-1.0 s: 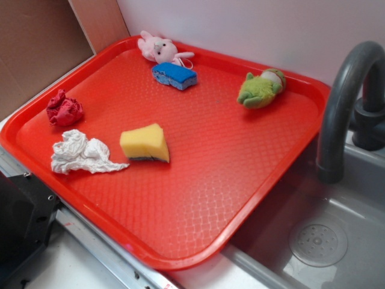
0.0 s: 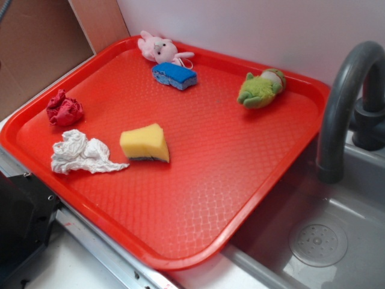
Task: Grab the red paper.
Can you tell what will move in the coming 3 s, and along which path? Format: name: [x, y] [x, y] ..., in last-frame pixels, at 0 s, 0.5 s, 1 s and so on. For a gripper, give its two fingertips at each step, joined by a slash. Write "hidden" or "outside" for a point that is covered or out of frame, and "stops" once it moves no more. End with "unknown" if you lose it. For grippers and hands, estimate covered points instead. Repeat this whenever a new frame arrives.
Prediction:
crumpled red paper: [64, 110] [64, 110] [65, 109] [66, 109] [72, 107] [72, 107] [36, 89]
black robot gripper: outside outside [52, 112]/[36, 79] [66, 127]/[53, 93] [80, 130]/[69, 103] [79, 127]/[70, 107] [50, 96]/[36, 82]

